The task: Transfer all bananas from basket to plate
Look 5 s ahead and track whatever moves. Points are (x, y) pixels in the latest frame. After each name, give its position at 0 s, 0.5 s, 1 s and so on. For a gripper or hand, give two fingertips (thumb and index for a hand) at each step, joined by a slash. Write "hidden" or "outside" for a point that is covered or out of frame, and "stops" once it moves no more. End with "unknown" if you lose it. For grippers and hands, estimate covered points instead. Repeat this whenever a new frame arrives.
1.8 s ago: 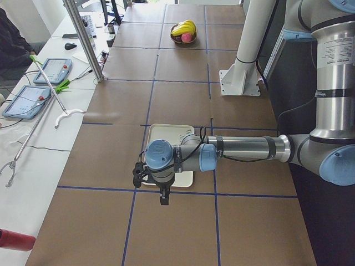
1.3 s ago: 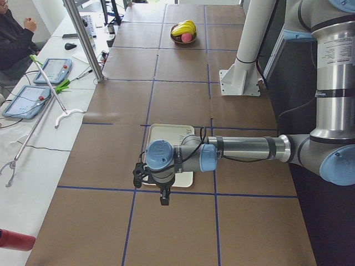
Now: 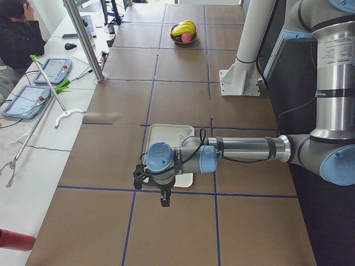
person's hand: (24, 8)/(25, 3) (17, 6)/(24, 1) (11, 5)/(21, 0) (8, 6)/(12, 0) (6, 8)/(6, 1) (3, 10)/(4, 3) (4, 12)/(3, 5) (6, 14)/(3, 9) (30, 22)/(29, 20) (62, 32)/(65, 34) (67, 36)/(71, 35)
robot's right gripper: outside outside (173, 2)/outside (177, 14)/(176, 9) (182, 23)/(181, 18) (186, 29)/(184, 24) (187, 31)/(186, 27) stops

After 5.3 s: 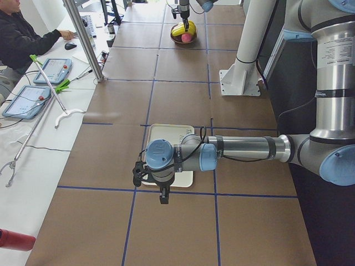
long yellow banana: (184, 28) (183, 25) (182, 22) (183, 27) (184, 42) (187, 45) (190, 47) (191, 49) (190, 49) (185, 58) (177, 74)
robot's left gripper: (166, 198)/(168, 177) (166, 197)/(167, 176) (163, 191)/(165, 171) (153, 160)/(155, 141) (149, 111)/(148, 94) (161, 68)/(158, 53) (177, 55)/(174, 40) (186, 54)/(183, 39) (187, 53)/(185, 43) (186, 51)/(185, 46) (177, 59)/(176, 54)
robot's right gripper: (188, 31)/(187, 29) (187, 24)/(186, 21) (189, 15)/(188, 13) (181, 23)/(181, 22) (188, 39)/(188, 39) (195, 47)/(194, 48) (195, 48)/(194, 49) (195, 48)/(195, 49) (196, 48)/(195, 48) (196, 47)/(195, 48) (198, 39)/(196, 41)

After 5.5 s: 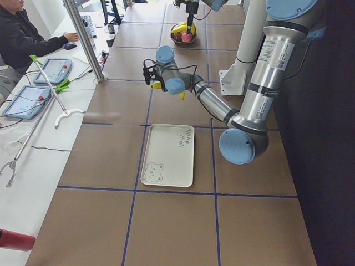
long yellow banana: (169, 88) (169, 118) (169, 148) (169, 165) (168, 169) stops
robot's left gripper: (164, 91)/(163, 86) (162, 138)/(161, 133) (164, 163)/(163, 158) (164, 166)/(162, 157) (160, 159)/(157, 145) (155, 135)/(152, 120) (158, 118)/(154, 104) (159, 115)/(155, 102) stops
robot's right gripper: (188, 33)/(188, 34) (179, 30)/(181, 29) (179, 30)/(181, 28) (178, 30)/(180, 28) (179, 28)/(180, 24) (185, 22)/(185, 16) (187, 24)/(186, 19) (187, 27)/(186, 22) (188, 29)/(187, 24) stops

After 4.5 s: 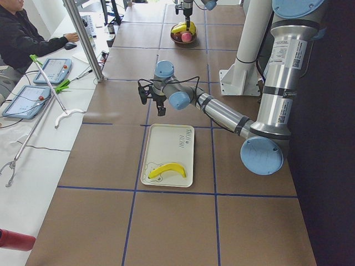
thick yellow banana: (183, 30) (183, 30) (183, 29) (183, 28) (183, 26) (178, 26) (179, 31) (182, 38) (186, 46) stops
robot's left gripper: (160, 115)/(155, 102) (160, 115)/(155, 101) (160, 114)/(156, 100) (160, 114)/(156, 100) (160, 114)/(156, 100) (161, 112)/(157, 98) (161, 92)/(157, 78) (166, 70)/(162, 56) (176, 55)/(172, 40) (181, 54)/(177, 40) (183, 52)/(179, 40)
robot's right gripper: (189, 30)/(188, 25) (189, 30)/(188, 27) (189, 30)/(188, 27) (189, 30)/(188, 28) (188, 26)/(188, 24) (185, 23)/(185, 21) (179, 32)/(179, 32) (185, 43)/(185, 43) (191, 46)/(190, 46) stops

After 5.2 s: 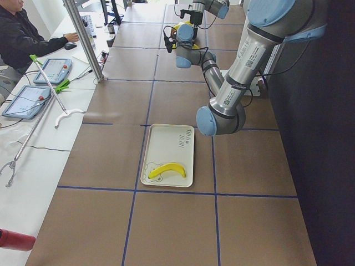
thick yellow banana: (187, 47) (181, 51) (174, 81) (168, 117) (166, 139) (165, 151) (165, 154) (165, 158) stops
robot's left gripper: (181, 50)/(180, 44) (178, 50)/(176, 45) (166, 79)/(165, 74) (164, 128)/(163, 124) (161, 148)/(159, 143) (160, 157)/(158, 153) (159, 154)/(154, 142) (161, 136)/(157, 123) (169, 121)/(165, 108) (173, 115)/(168, 103) (173, 114)/(168, 103)
robot's right gripper: (192, 46)/(191, 46) (193, 42)/(192, 43) (190, 39)/(189, 40) (184, 35)/(185, 34) (182, 34)/(183, 33) (182, 34)/(183, 32) (180, 32)/(181, 30) (179, 26)/(179, 22) (183, 12)/(182, 7) (187, 14)/(186, 10) (188, 22)/(188, 18)

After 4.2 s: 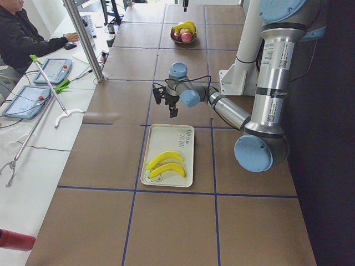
curved yellow banana: (184, 27) (184, 27) (184, 27) (184, 27) (184, 27) (184, 27) (184, 26) (184, 26) (181, 28) (177, 33) (173, 37)
robot's left gripper: (171, 117)/(167, 105) (173, 115)/(168, 103) (173, 114)/(169, 102) (173, 113)/(168, 101) (173, 113)/(168, 101) (173, 113)/(169, 101) (173, 113)/(169, 101) (173, 113)/(169, 101) (173, 113)/(169, 101) (173, 111)/(169, 99) (172, 88)/(167, 76)
robot's right gripper: (186, 11)/(185, 7) (187, 17)/(187, 13) (189, 23)/(189, 19) (191, 26)/(191, 21) (191, 27)/(191, 24) (191, 28)/(191, 24) (190, 28)/(191, 25) (190, 27)/(190, 25) (192, 22)/(191, 20) (185, 21)/(184, 20) (180, 37)/(180, 37)

